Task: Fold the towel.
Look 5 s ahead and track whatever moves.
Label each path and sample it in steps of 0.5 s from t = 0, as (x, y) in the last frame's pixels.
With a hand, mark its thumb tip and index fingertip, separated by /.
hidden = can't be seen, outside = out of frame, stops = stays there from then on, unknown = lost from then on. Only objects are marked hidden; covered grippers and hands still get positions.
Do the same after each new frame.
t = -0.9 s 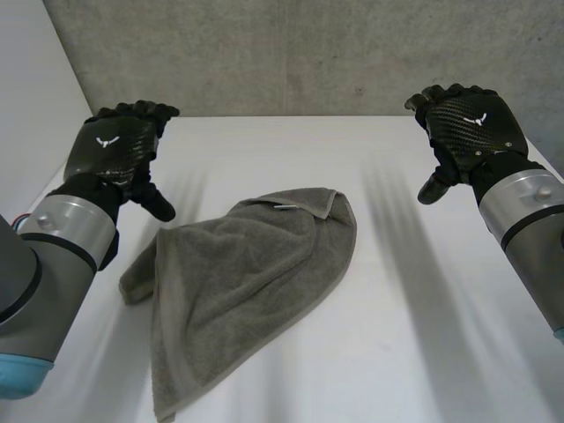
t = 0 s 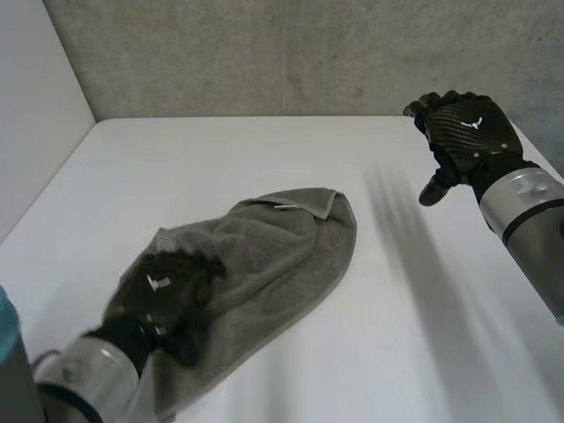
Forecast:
gray towel: (240, 278) (240, 278) (240, 278) (241, 273) (240, 254) (234, 245) (261, 231) (312, 209) (311, 223) (328, 240) (345, 219)
left robot hand: (189, 361)/(222, 271) (189, 381)/(222, 294) (189, 400)/(221, 317) (187, 383)/(215, 322) (163, 305)/(184, 247) (136, 263)/(157, 197) (160, 218)/(179, 151) (212, 153)/(227, 80) (260, 228)/(271, 145) (272, 247)/(284, 198) (228, 198)/(241, 166)
right robot hand: (425, 201)/(405, 112) (421, 216)/(400, 131) (418, 231)/(395, 149) (415, 241)/(390, 161) (355, 277)/(322, 201) (314, 255)/(286, 205) (331, 192)/(309, 159) (361, 139)/(338, 106) (369, 201)/(341, 164) (382, 218)/(349, 175) (426, 166)/(398, 126)

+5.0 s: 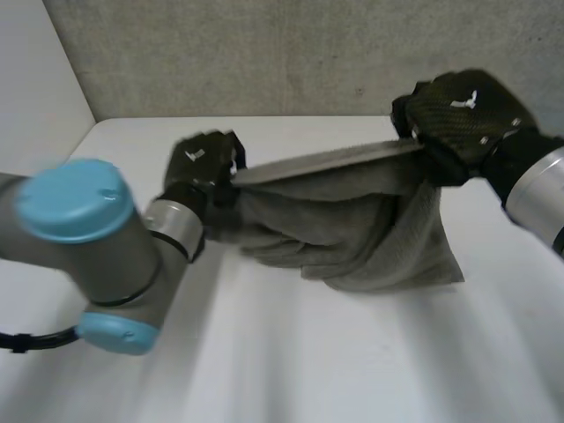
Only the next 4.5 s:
gray towel: (345, 219) (328, 240) (304, 218) (280, 196) (271, 204) (271, 216) (278, 219) (285, 223) (289, 226) (293, 229)
left robot hand: (228, 198)/(241, 166) (203, 192)/(216, 162) (173, 201)/(185, 169) (143, 210)/(155, 176) (134, 220)/(146, 182) (150, 240)/(162, 203) (140, 235)/(154, 197) (131, 231)/(146, 191) (129, 232)/(145, 191) (133, 236)/(149, 195)
right robot hand: (426, 166)/(398, 126) (380, 193)/(360, 167) (369, 216)/(352, 191) (359, 240)/(343, 214) (374, 226)/(350, 196) (352, 214)/(298, 178) (382, 234)/(338, 199) (412, 255)/(378, 221) (415, 268)/(382, 233) (401, 277)/(362, 241)

